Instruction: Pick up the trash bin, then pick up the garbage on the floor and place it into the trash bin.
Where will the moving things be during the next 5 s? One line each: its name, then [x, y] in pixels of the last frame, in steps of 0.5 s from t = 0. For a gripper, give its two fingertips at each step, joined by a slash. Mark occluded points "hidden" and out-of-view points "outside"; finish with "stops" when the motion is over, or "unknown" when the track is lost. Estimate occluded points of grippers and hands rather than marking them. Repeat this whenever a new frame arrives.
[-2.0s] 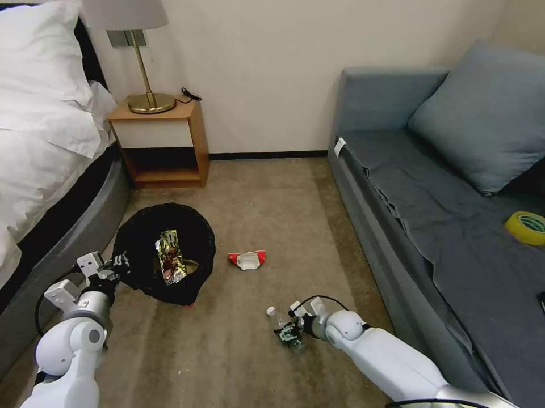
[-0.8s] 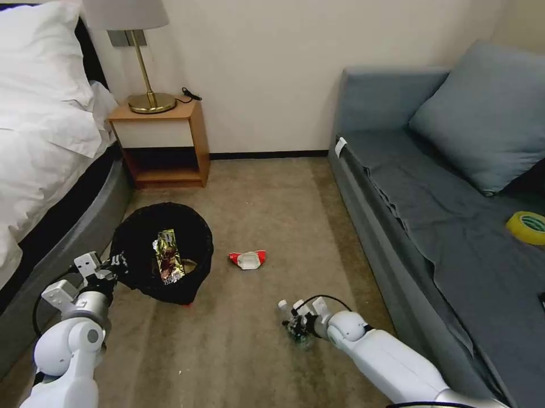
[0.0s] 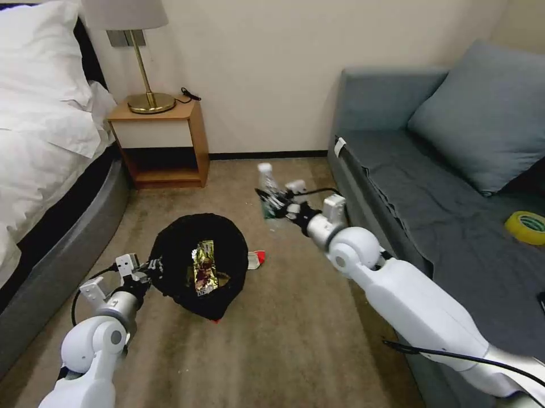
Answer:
trash bin with black liner: [199, 266] [211, 270] [212, 272] [213, 271] [192, 258] [186, 263] [179, 260] [171, 256] [163, 253] [156, 252] [153, 251]
clear plastic bottle with white cap: [272, 196] [221, 211] [206, 234] [216, 276] [197, 273] [189, 279] [182, 276] [174, 272] [163, 269] [156, 268] [153, 267]
red and white wrapper: [247, 260] [247, 260] hidden hidden [247, 260] [247, 260] [247, 260] [247, 261] [246, 266] [246, 273] [247, 283]
gold foil wrapper: [204, 268] [216, 272] [220, 276] [221, 274] [202, 258] [195, 263] [188, 260] [180, 257] [169, 255] [161, 254] [158, 253]
robot's left gripper: [158, 253]/[160, 252] [174, 256]/[176, 256] [175, 260]/[176, 259] [178, 259]/[179, 258] [154, 252]/[155, 251] [148, 259]/[149, 258] [140, 256]/[141, 255] [130, 250]/[132, 250] [121, 249]/[122, 248] [114, 248]/[115, 248] [110, 248]/[111, 247]
robot's right gripper: [279, 196]/[272, 199] [208, 194]/[200, 199] [196, 226]/[187, 232] [214, 230]/[190, 248] [250, 212]/[219, 231] [281, 208]/[249, 224] [290, 209]/[257, 227] [287, 209]/[255, 226] [281, 210]/[249, 227] [278, 213]/[247, 230] [272, 220]/[243, 238]

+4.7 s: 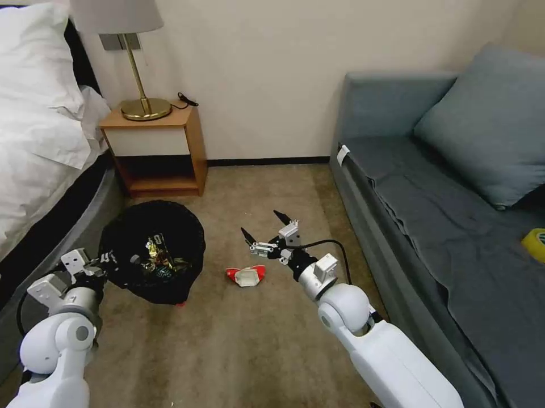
trash bin with black liner: [153, 252] [153, 251] [152, 252] [152, 255] [151, 258] [150, 260] [150, 261] [150, 262] [151, 263] [155, 263] [168, 264]
clear plastic bottle with white cap: [153, 268] [153, 267] [153, 267] [153, 270] [153, 273] [152, 275] [152, 277] [153, 277] [153, 278] [156, 278] [170, 280]
red and white wrapper: [246, 275] [248, 288] [248, 296] [247, 298] [247, 300] [246, 301] [246, 301] [244, 302] [243, 302] [254, 278] [258, 223]
gold foil wrapper: [158, 253] [158, 252] [158, 253] [158, 255] [158, 258] [157, 260] [157, 262] [157, 262] [157, 263] [160, 263] [175, 265]
robot's left gripper: [111, 248]/[112, 248] [110, 247]/[112, 246] [111, 247]/[113, 247] [111, 251]/[113, 251] [112, 253]/[114, 252] [110, 256]/[111, 255] [109, 257]/[110, 256] [110, 258]/[112, 257] [110, 258]/[111, 257] [115, 257]/[116, 256] [127, 261]/[128, 260]
robot's right gripper: [275, 213]/[244, 231] [271, 223]/[242, 241] [265, 232]/[238, 249] [256, 252]/[236, 270] [259, 275]/[240, 292] [261, 287]/[245, 303] [262, 295]/[246, 311] [258, 301]/[245, 314] [253, 307]/[250, 310] [260, 287]/[260, 287] [277, 219]/[277, 219]

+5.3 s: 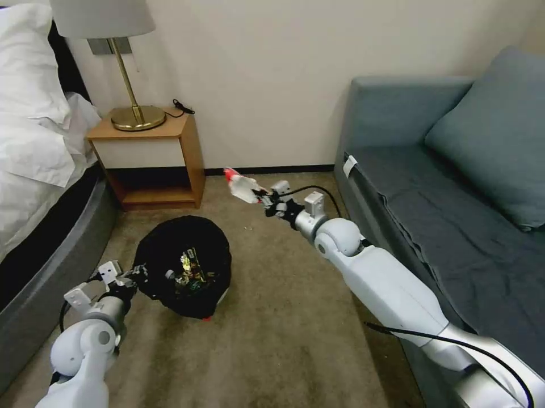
trash bin with black liner: [183, 267] [189, 269] [194, 270] [196, 277] [194, 286] stops
clear plastic bottle with white cap: [186, 282] [190, 283] [195, 284] [196, 291] [194, 302] stops
red and white wrapper: [245, 187] [215, 216] [186, 246] [181, 271] [194, 294] stops
gold foil wrapper: [192, 267] [196, 268] [200, 270] [201, 277] [199, 288] stops
robot's left gripper: [143, 261]/[145, 260] [152, 266]/[153, 265] [160, 266]/[161, 265] [160, 264]/[161, 264] [158, 281]/[159, 280] [159, 284]/[163, 281] [142, 261]/[163, 254] [136, 260]/[170, 255] [116, 272]/[158, 267] [118, 278]/[162, 273] [120, 276]/[164, 272]
robot's right gripper: [261, 192]/[260, 192] [208, 204]/[207, 204] [192, 252]/[191, 252] [196, 261]/[191, 268] [226, 233]/[207, 256] [257, 230]/[231, 257] [291, 215]/[260, 232] [334, 222]/[297, 232] [373, 244]/[331, 251] [377, 246]/[335, 252] [377, 246]/[334, 252]

